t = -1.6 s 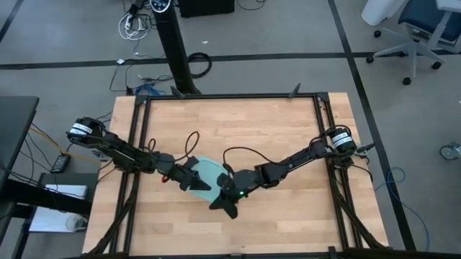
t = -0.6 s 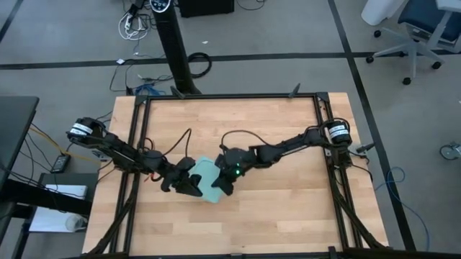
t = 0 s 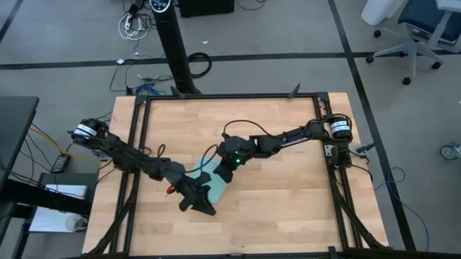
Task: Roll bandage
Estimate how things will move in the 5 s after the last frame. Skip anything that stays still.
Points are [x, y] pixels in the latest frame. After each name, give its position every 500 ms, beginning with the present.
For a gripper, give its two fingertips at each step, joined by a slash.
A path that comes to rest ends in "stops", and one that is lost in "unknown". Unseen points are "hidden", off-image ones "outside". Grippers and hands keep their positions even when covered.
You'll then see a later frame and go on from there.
teal square container: [207, 179] [207, 179] [207, 179] [208, 179] [208, 179] [209, 179] [209, 179] [209, 179] [208, 174] [207, 169] [207, 168]
robot's left gripper: [214, 213]/[213, 214] [218, 207]/[217, 209] [215, 181]/[214, 182] [212, 162]/[211, 162] [205, 180]/[203, 180] [207, 195]/[205, 195] [221, 204]/[220, 204] [225, 209]/[224, 208] [226, 214]/[226, 214] [219, 209]/[218, 208] [218, 194]/[217, 194]
robot's right gripper: [214, 173]/[214, 173] [221, 184]/[221, 184] [212, 201]/[212, 201] [204, 201]/[204, 201] [205, 199]/[205, 199] [218, 175]/[218, 175] [220, 160]/[220, 160] [223, 161]/[223, 161] stops

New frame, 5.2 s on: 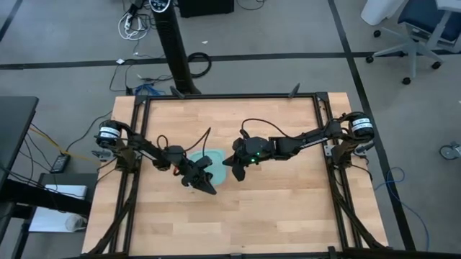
teal square container: [207, 168] [206, 167] [206, 166] [206, 166] [206, 166] [206, 166] [206, 166] [210, 167] [220, 168] [229, 171] [232, 173]
robot's left gripper: [216, 194]/[215, 194] [217, 190]/[216, 191] [219, 200]/[216, 201] [231, 204]/[228, 205] [229, 201]/[229, 202] [208, 183]/[209, 183] [181, 171]/[181, 171] [183, 162]/[183, 162] [199, 157]/[199, 157] [214, 157]/[214, 157] [221, 159]/[221, 160]
robot's right gripper: [223, 163]/[223, 163] [225, 156]/[225, 156] [233, 157]/[233, 157] [256, 154]/[256, 154] [260, 152]/[260, 152] [258, 152]/[258, 152] [253, 157]/[253, 157] [253, 158]/[253, 158] [253, 158]/[253, 158] [254, 151]/[254, 151] [250, 146]/[250, 146]

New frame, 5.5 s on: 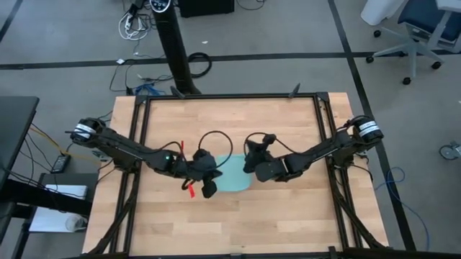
robot's right gripper: [245, 141]/[245, 141] [241, 140]/[241, 140] [237, 141]/[237, 141] [231, 149]/[231, 149] [227, 171]/[227, 171] [225, 185]/[225, 185] [233, 171]/[233, 171] [232, 175]/[232, 175] [232, 178]/[232, 178] [234, 178]/[234, 179] [237, 179]/[236, 179]

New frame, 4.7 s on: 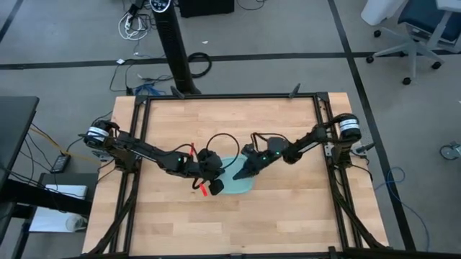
robot's right gripper: [234, 181]/[234, 181] [231, 184]/[231, 184] [239, 179]/[239, 179] [241, 179]/[241, 179] [242, 186]/[242, 186] [237, 188]/[237, 188] [245, 194]/[245, 194] [248, 188]/[247, 189] [242, 186]/[242, 187] [238, 191]/[238, 191] [239, 198]/[239, 198]

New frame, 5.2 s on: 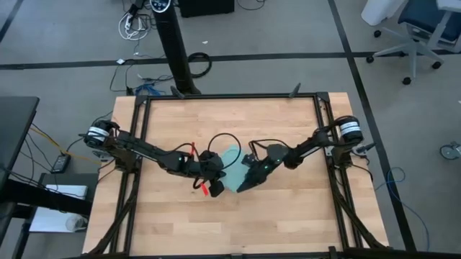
robot's right gripper: [237, 194]/[237, 194] [238, 192]/[238, 192] [236, 195]/[236, 195] [234, 196]/[233, 196] [237, 198]/[237, 198] [244, 186]/[244, 186] [255, 174]/[255, 174] [247, 154]/[247, 154] [245, 166]/[246, 166] [250, 186]/[250, 186] [249, 172]/[249, 172]

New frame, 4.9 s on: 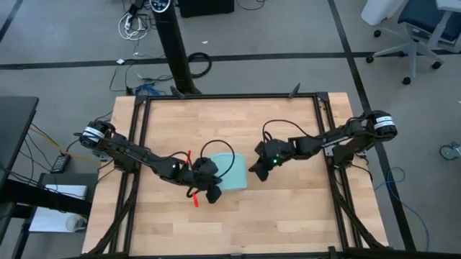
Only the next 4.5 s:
teal square container: [228, 171] [228, 171] [225, 170] [223, 170] [221, 170] [220, 169] [220, 168] [220, 168] [220, 168] [216, 162]
robot's left gripper: [221, 180]/[222, 180] [222, 175]/[222, 176] [217, 171]/[217, 171] [217, 176]/[217, 176] [217, 176]/[217, 177] [220, 174]/[220, 174] [221, 186]/[221, 186] [216, 177]/[216, 177] [210, 168]/[210, 168] [207, 166]/[207, 166]
robot's right gripper: [250, 171]/[250, 171] [249, 186]/[249, 186] [238, 194]/[238, 193] [242, 184]/[242, 184] [244, 182]/[244, 181] [232, 182]/[232, 182] [222, 181]/[222, 181] [219, 178]/[219, 177] [219, 179]/[219, 179] [223, 179]/[223, 179]

